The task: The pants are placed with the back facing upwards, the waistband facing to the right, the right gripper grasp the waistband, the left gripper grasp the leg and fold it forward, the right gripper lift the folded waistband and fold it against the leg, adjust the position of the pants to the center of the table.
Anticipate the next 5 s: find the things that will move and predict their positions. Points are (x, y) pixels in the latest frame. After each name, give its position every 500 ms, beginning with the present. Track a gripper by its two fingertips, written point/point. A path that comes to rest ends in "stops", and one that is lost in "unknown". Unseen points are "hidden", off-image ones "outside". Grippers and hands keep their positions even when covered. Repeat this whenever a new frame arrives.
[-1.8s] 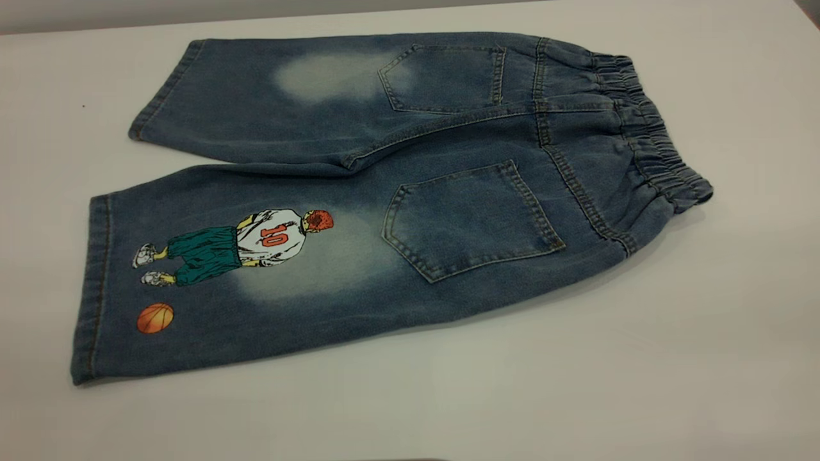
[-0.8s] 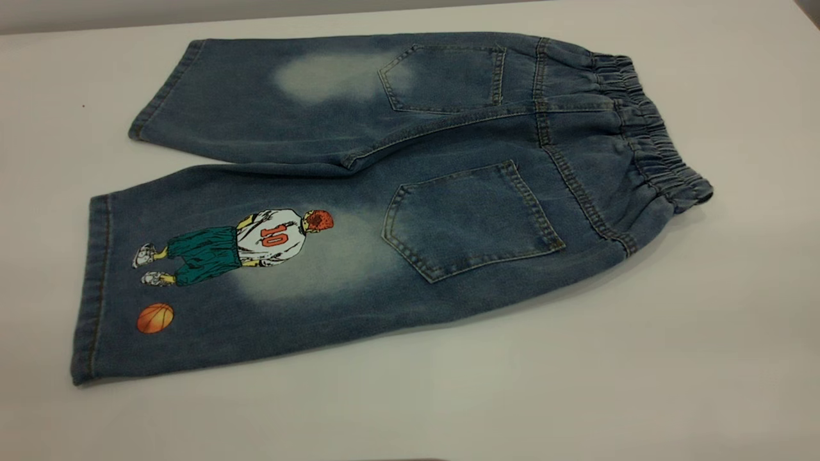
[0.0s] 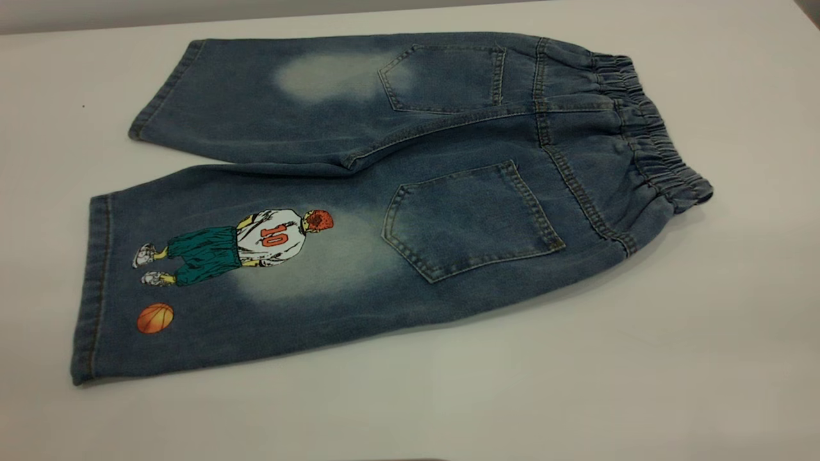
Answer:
robot's left gripper: outside outside outside outside/(11, 12) outside outside outside outside/(9, 100) outside/(4, 281) (47, 360)/(99, 358) (68, 374)/(118, 372)
robot's right gripper: outside outside outside (739, 74)/(790, 120) (674, 153)/(715, 195) (656, 176)/(694, 214) (657, 195)/(672, 211) (655, 193)/(657, 196) (649, 189)/(651, 191) stops

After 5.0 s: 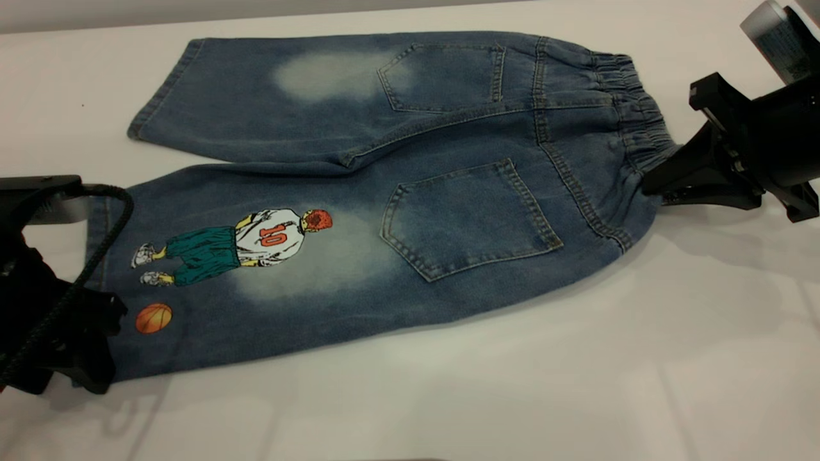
blue denim pants: (379, 191) (377, 190) (376, 157) (375, 125) (382, 95) (404, 86) (416, 87) (426, 85) (434, 82) stops
robot's left gripper: (69, 374)/(118, 372) (100, 364)/(104, 363) (47, 191)/(51, 190) (21, 13)/(25, 13) (139, 5)/(142, 4) outside outside (186, 12)/(224, 17) (189, 32)/(227, 36) (282, 28)/(319, 38) (306, 36)/(343, 44)
robot's right gripper: (648, 186)/(650, 188) (648, 186)/(650, 189) (644, 104)/(646, 107) outside/(667, 2) (671, 23)/(674, 26) (659, 21)/(661, 23) outside/(663, 7) outside/(695, 23) outside (661, 57)/(698, 83) (652, 71)/(690, 85)

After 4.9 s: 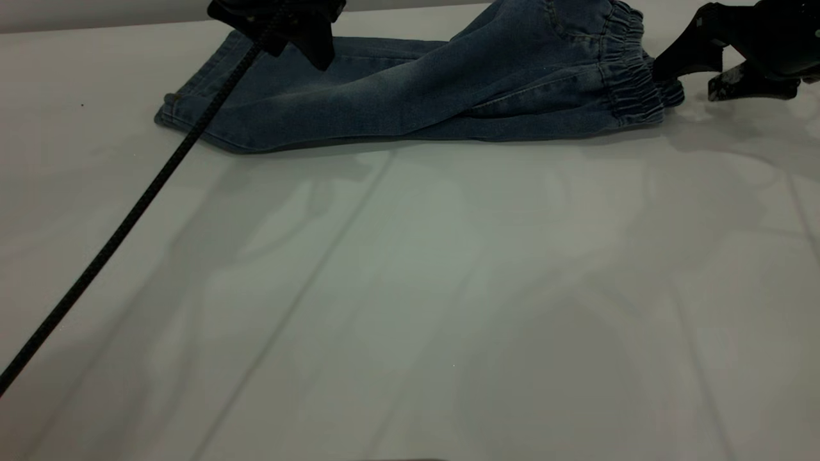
blue denim pants: (436, 82) (436, 80) (436, 79) (436, 77) (453, 76) (471, 74) (476, 77) (480, 77) (516, 79) (519, 88) (491, 99)
robot's left gripper: (303, 39)/(339, 48) (307, 35)/(344, 43) (308, 33)/(345, 41) (357, 53)/(392, 60) (404, 99)/(437, 108) (427, 62)/(461, 75) (282, 35)/(317, 45) (287, 90)/(320, 98) (343, 102)/(376, 110) (377, 68)/(412, 77) outside
robot's right gripper: (659, 74)/(696, 90) (624, 85)/(664, 90) (623, 92)/(630, 92) (626, 59)/(628, 60) outside outside outside outside outside outside outside

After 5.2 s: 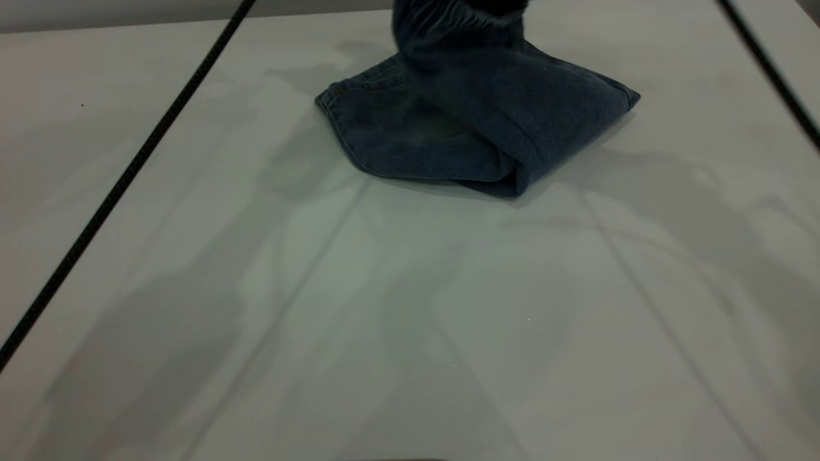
blue denim pants: (480, 102) (468, 105) (468, 105) (467, 109) (454, 106) (446, 103) stops
robot's left gripper: outside outside outside (459, 98)/(469, 123) (448, 119)/(478, 133) (454, 68)/(489, 74) outside outside outside outside outside

